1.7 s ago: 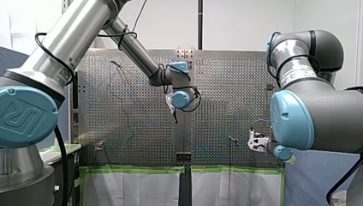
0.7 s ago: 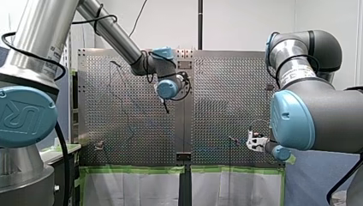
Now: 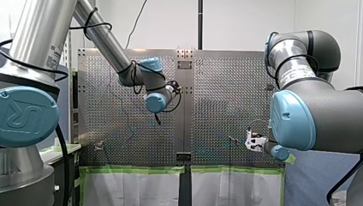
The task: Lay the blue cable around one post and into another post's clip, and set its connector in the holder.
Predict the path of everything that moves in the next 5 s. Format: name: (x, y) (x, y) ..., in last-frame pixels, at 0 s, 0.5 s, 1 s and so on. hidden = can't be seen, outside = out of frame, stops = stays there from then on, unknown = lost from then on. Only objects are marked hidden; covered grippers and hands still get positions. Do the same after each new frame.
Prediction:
blue cable: (152, 125) (153, 125) (153, 125) (154, 122) (156, 117) (158, 112) (160, 107) (161, 104) (162, 104) (169, 114) (182, 129)
robot's left gripper: (176, 86) (173, 107) (166, 126) (155, 137) (143, 148) (152, 143) (161, 140) stops
robot's right gripper: (256, 138) (255, 138) (257, 138) (260, 135) (258, 126) (254, 119) (251, 112) (249, 103) (246, 96) (248, 94) (254, 95)

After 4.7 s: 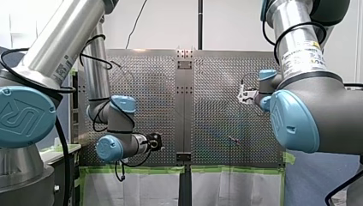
blue cable: (171, 118) (190, 137) (208, 155) (223, 169) (225, 167) stops
robot's right gripper: (251, 93) (255, 94) (257, 86) (262, 88) (271, 79) (274, 84) (276, 85) (274, 85) (276, 89) (273, 87) (276, 86)

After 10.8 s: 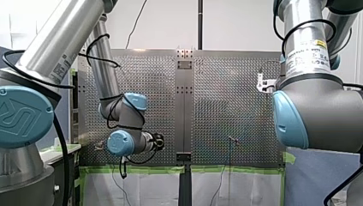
robot's left gripper: (162, 142) (162, 142) (162, 142) (162, 142) (161, 142) (161, 142) (161, 142) (161, 142) (161, 142) (173, 138) (184, 148)
robot's right gripper: (267, 87) (264, 88) (263, 88) (262, 92) (263, 91) (261, 92) (255, 94) (244, 95) (240, 101) (235, 108) (235, 103)

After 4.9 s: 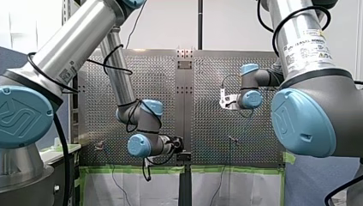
robot's left gripper: (182, 145) (192, 158) (200, 167) (203, 176) (201, 188) (200, 202) outside outside outside outside outside

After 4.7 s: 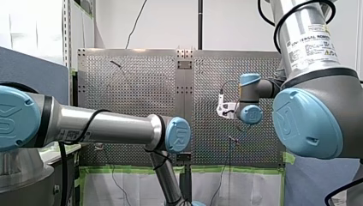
robot's left gripper: outside outside (229, 194) (232, 178) (226, 166) (231, 169) (235, 177) (236, 176) (228, 172) (226, 170) (225, 165)

